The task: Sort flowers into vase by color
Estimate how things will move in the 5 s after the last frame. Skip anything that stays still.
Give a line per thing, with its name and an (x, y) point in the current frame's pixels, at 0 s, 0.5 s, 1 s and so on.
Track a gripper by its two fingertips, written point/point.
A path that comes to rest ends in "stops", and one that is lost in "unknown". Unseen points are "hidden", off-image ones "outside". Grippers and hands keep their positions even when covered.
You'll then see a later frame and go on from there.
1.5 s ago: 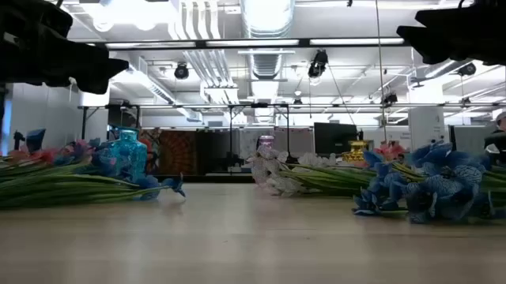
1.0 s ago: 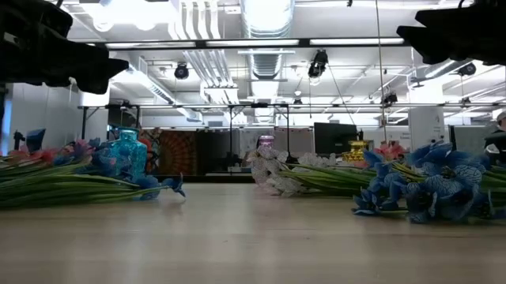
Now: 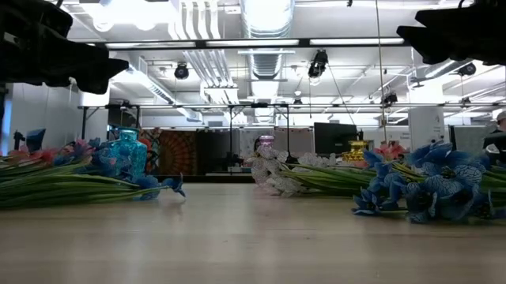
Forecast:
robot's left gripper: (125, 65)/(108, 56) (125, 65)/(108, 56) (124, 65)/(109, 47) (124, 27)/(106, 2) (131, 32)/(116, 6) outside (178, 37)/(177, 21) (172, 52)/(165, 40) (180, 33)/(174, 22) (184, 23)/(179, 10) (186, 18)/(181, 4)
robot's right gripper: (413, 29)/(395, 39) (413, 29)/(395, 39) (398, 28)/(393, 49) (398, 39)/(389, 69) (397, 40)/(389, 72) (388, 55)/(391, 82) (375, 49)/(378, 75) (369, 74)/(382, 91) (370, 119)/(388, 130) (363, 173)/(379, 172) (366, 190)/(376, 186)

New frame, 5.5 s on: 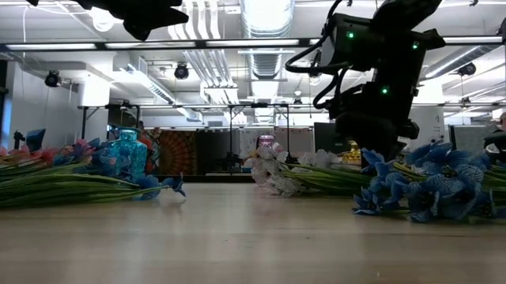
white flower bunch: (364, 169) (361, 152) (362, 102) (353, 46) (358, 23) (347, 24) (331, 16) (297, 23) (260, 33) (266, 38) (272, 44)
robot's left gripper: (186, 18)/(181, 3) (186, 18)/(181, 3) (186, 17)/(181, 3) (194, 19)/(190, 3) (204, 23)/(202, 4) (203, 26)/(206, 12) (204, 26)/(206, 12) (188, 49)/(188, 40) (171, 54)/(168, 47) (171, 58)/(169, 50) (174, 57)/(173, 51)
robot's right gripper: (366, 186)/(367, 185) (358, 155)/(358, 155) (351, 90)/(351, 90) (327, 5)/(327, 6) outside outside outside outside (263, 22)/(263, 22) (274, 26)/(274, 26) (276, 30)/(276, 30)

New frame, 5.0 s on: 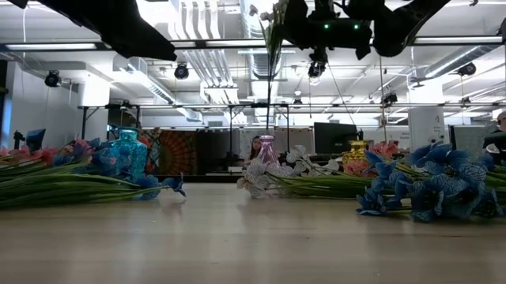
white flower bunch: (272, 44) (270, 49) (269, 52) (269, 55) (269, 55) (268, 65) (267, 76) (266, 86) (261, 88) (256, 89) (251, 91)
robot's left gripper: (174, 57)/(173, 51) (174, 57)/(173, 51) (174, 57)/(173, 51) (174, 57)/(173, 51) (174, 57)/(173, 51) (174, 57)/(173, 51) (174, 58)/(173, 51) (174, 58)/(174, 51) (164, 63)/(163, 53) (126, 75)/(124, 56) (54, 79)/(52, 49)
robot's right gripper: (276, 30)/(276, 30) (271, 38)/(271, 38) (270, 42)/(270, 42) (269, 47)/(269, 47) (269, 47)/(269, 47) (266, 48)/(270, 51) (263, 56)/(270, 61) (266, 61)/(276, 68) (288, 69)/(300, 76) (307, 80)/(316, 87) (310, 78)/(318, 86)

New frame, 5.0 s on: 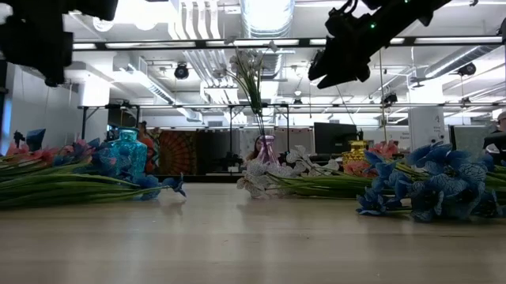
blue flower bunch: (81, 180) (81, 180) (81, 180) (83, 180) (87, 181) (91, 169) (128, 114) (198, 11) (244, 13) (262, 14) (274, 12)
robot's left gripper: (54, 79)/(52, 49) (8, 123)/(16, 107) outside/(14, 153) (5, 176)/(20, 179) (20, 195)/(30, 204) (23, 197)/(23, 198) (138, 59)/(138, 59) outside outside outside outside
robot's right gripper: (310, 78)/(318, 86) (310, 76)/(316, 84) (309, 76)/(316, 83) (309, 76)/(316, 83) (309, 75)/(316, 83) (309, 75)/(316, 83) (328, 51)/(331, 64) (327, 12)/(320, 35) outside/(287, 9) (261, 6)/(265, 34) (262, 9)/(264, 22)

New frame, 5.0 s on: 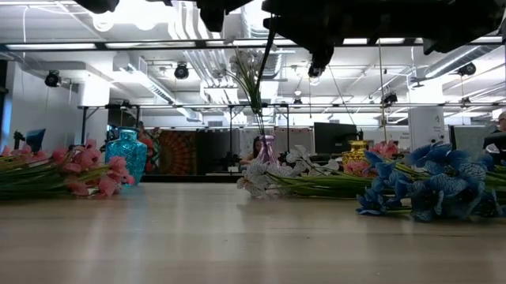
blue flower bunch: (274, 12) (296, 19) (319, 26) (334, 36) (340, 49) (346, 63) (347, 68) (345, 68) (344, 81) (339, 80) (327, 11)
robot's left gripper: outside (257, 14)/(259, 1) (211, 11)/outside outside outside outside outside outside outside outside outside
robot's right gripper: (262, 9)/(264, 22) (267, 22)/(267, 23) (313, 43)/(313, 43) (328, 70)/(328, 71) (344, 84)/(345, 84) (350, 92)/(351, 92) (350, 92)/(350, 92) (348, 92)/(353, 92) (346, 92)/(354, 93) (348, 85)/(349, 85) outside

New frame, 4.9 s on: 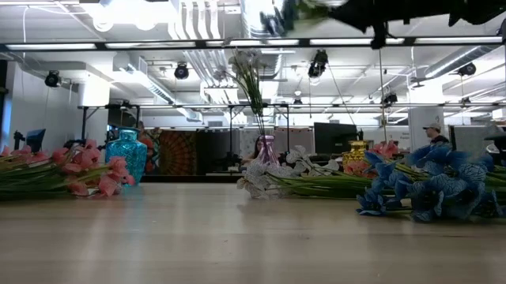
blue flower bunch: (320, 12) (356, 8) (321, 4) (300, 2) (300, 2) (299, 3) (296, 4) (294, 7) (288, 7) (282, 7) (277, 6)
robot's left gripper: outside outside outside outside outside outside outside (297, 3)/(297, 3) (299, 18)/(299, 18) (296, 60)/(296, 60) (295, 65)/(295, 65)
robot's right gripper: (329, 11)/(329, 12) outside outside outside outside outside outside outside outside outside outside/(282, 13)

